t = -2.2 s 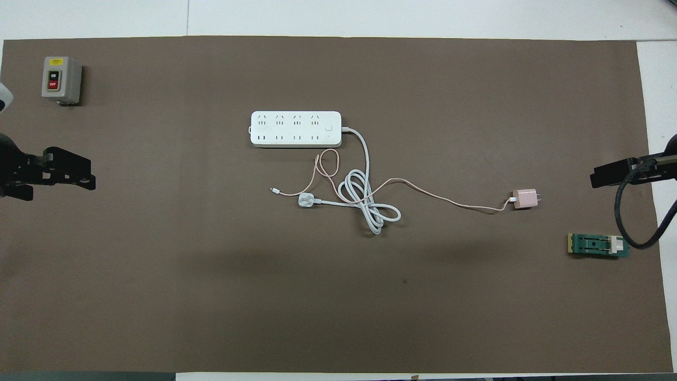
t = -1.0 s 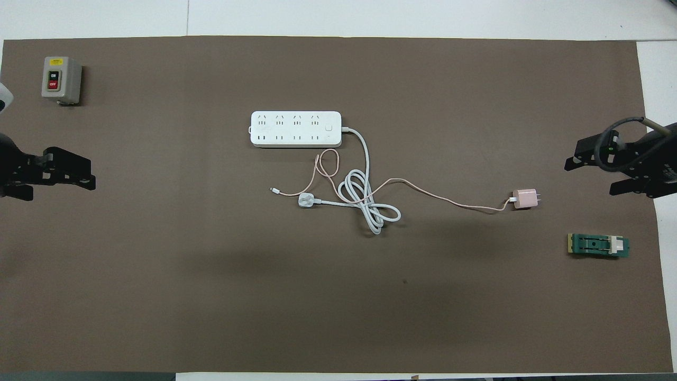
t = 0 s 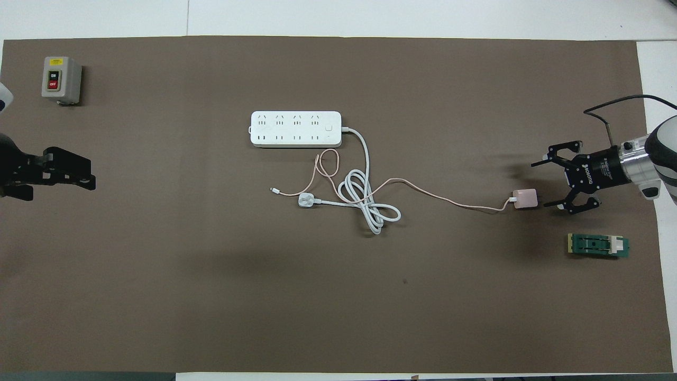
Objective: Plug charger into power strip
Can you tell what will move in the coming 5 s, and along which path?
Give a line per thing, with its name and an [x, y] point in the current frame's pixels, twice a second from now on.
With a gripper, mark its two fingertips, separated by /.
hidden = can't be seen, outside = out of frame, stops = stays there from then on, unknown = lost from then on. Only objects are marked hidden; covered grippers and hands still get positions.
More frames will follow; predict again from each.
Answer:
pink charger: [526, 198] [526, 198] [526, 198] [525, 197] [520, 192] [507, 179] [439, 159] [348, 154] [300, 162] [273, 167] [272, 167]
robot's left gripper: [89, 183]/[29, 194] [89, 183]/[29, 194] [89, 183]/[29, 194] [89, 183]/[29, 194] [89, 183]/[29, 194] [85, 171]/[27, 183] [102, 144]/[75, 169] [141, 144]/[140, 161] [189, 143]/[201, 154] [224, 149]/[236, 157] [244, 161]/[255, 171]
robot's right gripper: [545, 203]/[533, 166] [534, 208]/[522, 173] [532, 212]/[519, 177] [528, 212]/[517, 182] [523, 205]/[517, 188] [510, 188]/[503, 170] [450, 169]/[442, 149] [347, 167]/[342, 143] [292, 173]/[290, 148] [276, 179]/[274, 156] [275, 180]/[273, 157]

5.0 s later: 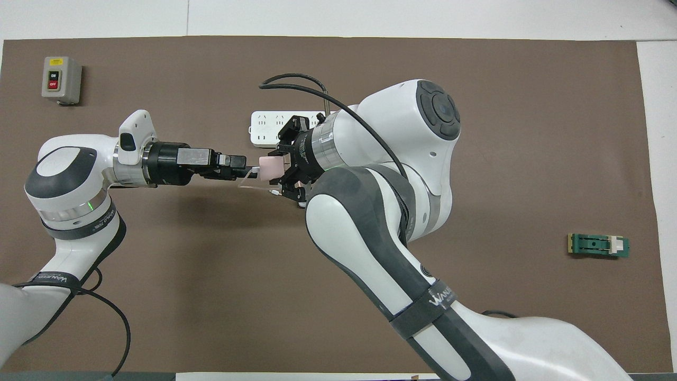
pink charger: [272, 167] [272, 167] [272, 166] [272, 165] [263, 163] [231, 158] [201, 152] [212, 124] [244, 123] [261, 133] hidden
robot's left gripper: [244, 161]/[255, 170] [261, 164]/[268, 173] [268, 164]/[273, 171] [271, 168]/[274, 171] [266, 166]/[269, 169] [228, 152]/[229, 154] [200, 164]/[195, 161] [203, 126]/[196, 116] [243, 126]/[240, 113] [258, 144]/[256, 132] [250, 152]/[248, 139]
robot's right gripper: [275, 180]/[273, 157] [275, 180]/[273, 157] [275, 179]/[273, 155] [274, 179]/[272, 156] [278, 181]/[278, 145] [298, 169]/[302, 122] [382, 141]/[379, 90] [476, 150]/[454, 102] [558, 155]/[513, 126] [617, 156]/[559, 152] [639, 186]/[577, 189]

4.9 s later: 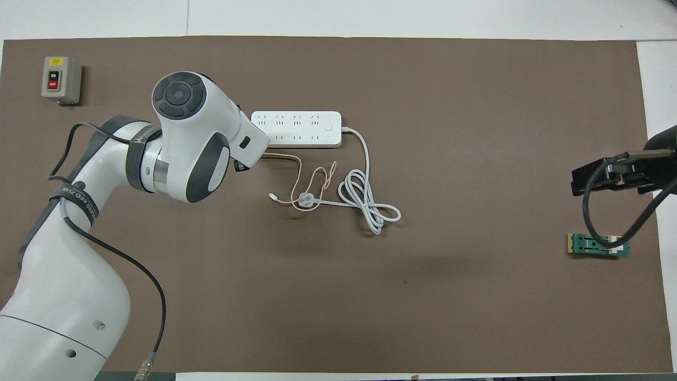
robot's left gripper: [250, 151]/[248, 139] [248, 147]/[245, 135] [248, 138]/[245, 126] [247, 137]/[243, 125] [249, 138]/[245, 126] [253, 139]/[249, 127] stops

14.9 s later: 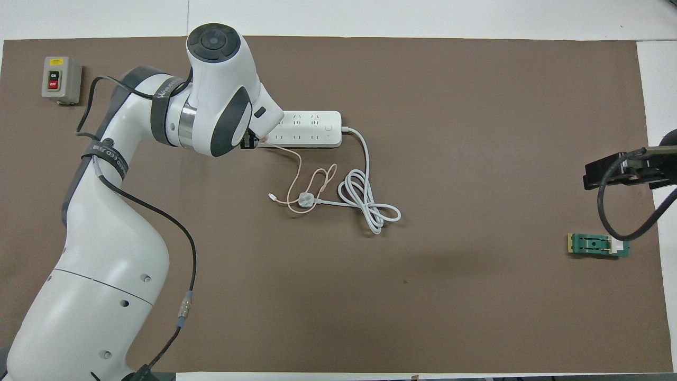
robot's left gripper: [254, 137]/[254, 125] [255, 138]/[254, 127] [255, 138]/[254, 127] [255, 139]/[255, 127] [254, 138]/[254, 126] [254, 138]/[254, 126] [254, 142]/[253, 120] [229, 118]/[232, 79] [210, 113]/[207, 71] [176, 143]/[157, 99] [112, 149]/[61, 124]

